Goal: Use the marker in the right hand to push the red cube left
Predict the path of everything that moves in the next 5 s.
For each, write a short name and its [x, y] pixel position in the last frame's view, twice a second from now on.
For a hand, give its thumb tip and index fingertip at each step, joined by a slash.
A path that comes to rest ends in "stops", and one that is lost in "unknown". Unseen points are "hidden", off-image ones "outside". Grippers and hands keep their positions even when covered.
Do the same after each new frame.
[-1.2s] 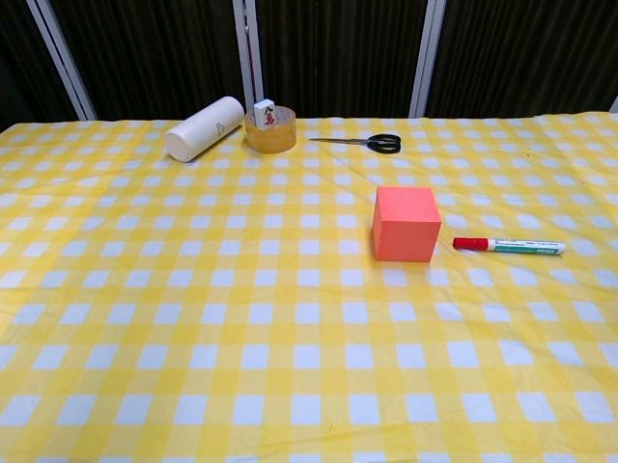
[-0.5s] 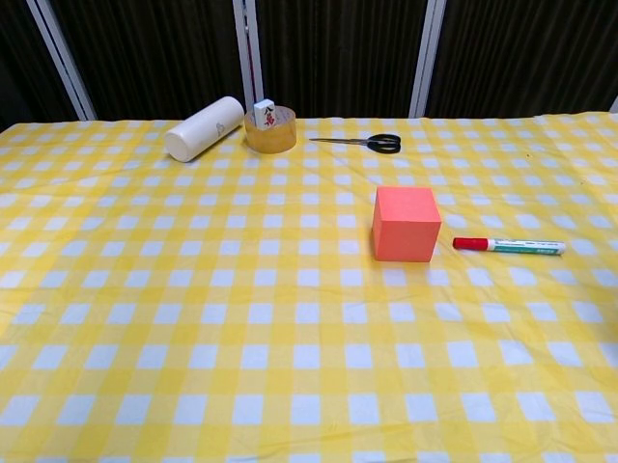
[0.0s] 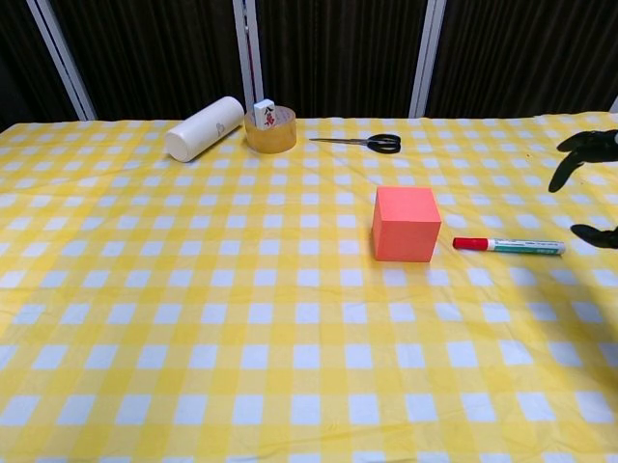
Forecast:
red cube: [406, 224] [406, 224] [406, 224] [406, 224] [406, 224] [406, 224] [406, 224] [406, 224] [405, 224] [399, 223] [375, 218]
marker with red cap: [509, 246] [509, 246] [509, 246] [509, 246] [508, 243] [506, 235] [530, 205] [516, 211] [510, 221] [483, 225] [455, 223]
right robot hand: [573, 229]/[551, 190] [539, 237]/[526, 207] [524, 246]/[516, 221] [524, 252]/[519, 228] [522, 252]/[520, 235] [522, 244]/[524, 229] [546, 215]/[548, 198] [535, 222]/[537, 207] [528, 231]/[530, 216] [500, 237]/[504, 221] [473, 234]/[476, 219]

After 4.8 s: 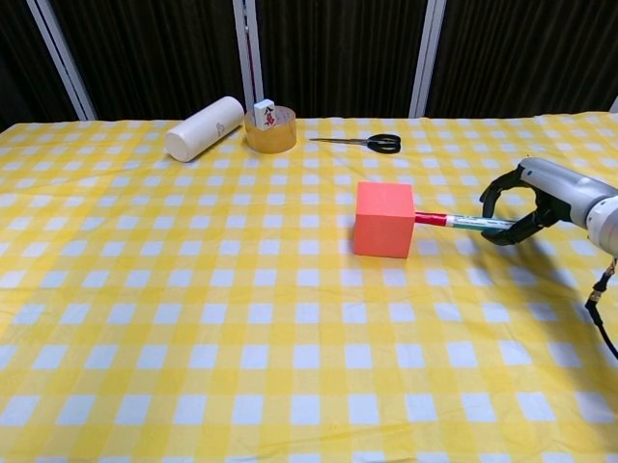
red cube: [384, 219] [355, 216] [353, 216] [353, 216] [313, 215] [287, 216] [284, 216] [281, 215] [251, 215] [218, 221] [191, 227]
marker with red cap: [465, 223] [434, 224] [455, 225] [441, 228] [392, 226] [369, 230] [385, 231] [366, 224] [331, 219] [301, 226] [289, 230]
right robot hand: [483, 233]/[487, 218] [452, 235]/[456, 221] [474, 236]/[477, 221] [457, 238]/[461, 223] [410, 236]/[414, 220] [388, 239]/[391, 224] [404, 241]/[408, 226] [384, 234]/[390, 219] [346, 229]/[353, 215] [316, 237]/[324, 222] [304, 239]/[310, 224]

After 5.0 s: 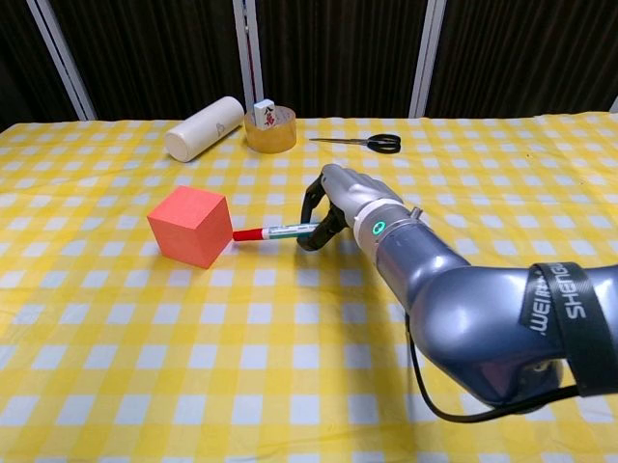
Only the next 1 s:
marker with red cap: [283, 231] [378, 215] [443, 218]
right robot hand: [298, 240]/[304, 225] [391, 223]/[395, 207] [457, 225]/[461, 209]

